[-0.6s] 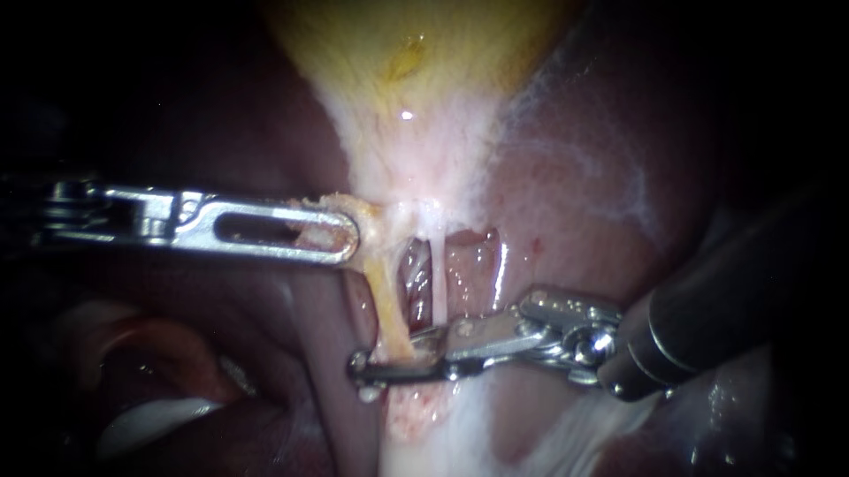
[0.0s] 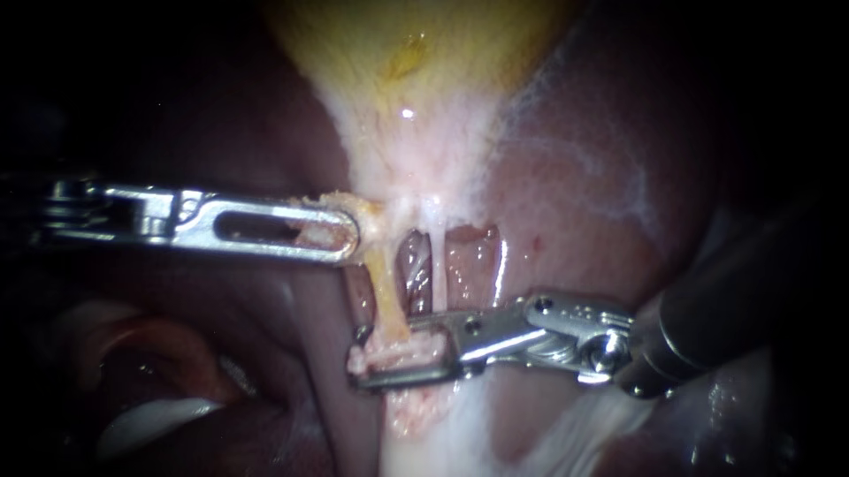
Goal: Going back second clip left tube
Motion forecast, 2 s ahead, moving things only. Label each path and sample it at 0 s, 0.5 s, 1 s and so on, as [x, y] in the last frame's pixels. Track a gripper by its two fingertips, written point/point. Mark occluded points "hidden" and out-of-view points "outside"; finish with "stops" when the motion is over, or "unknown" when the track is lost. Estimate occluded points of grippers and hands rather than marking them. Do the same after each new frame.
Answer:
yellowish tissue tube: [385, 294] [381, 293] [387, 293] [394, 294] [402, 294]
left gripper: [359, 238]/[354, 229] [355, 238]/[350, 229] [363, 238]/[358, 229] [375, 238]/[369, 229] [386, 238]/[380, 229]
right gripper: [361, 337]/[354, 382] [390, 302]/[383, 373] [430, 276]/[426, 355] [474, 251]/[473, 335] [518, 226]/[520, 315]

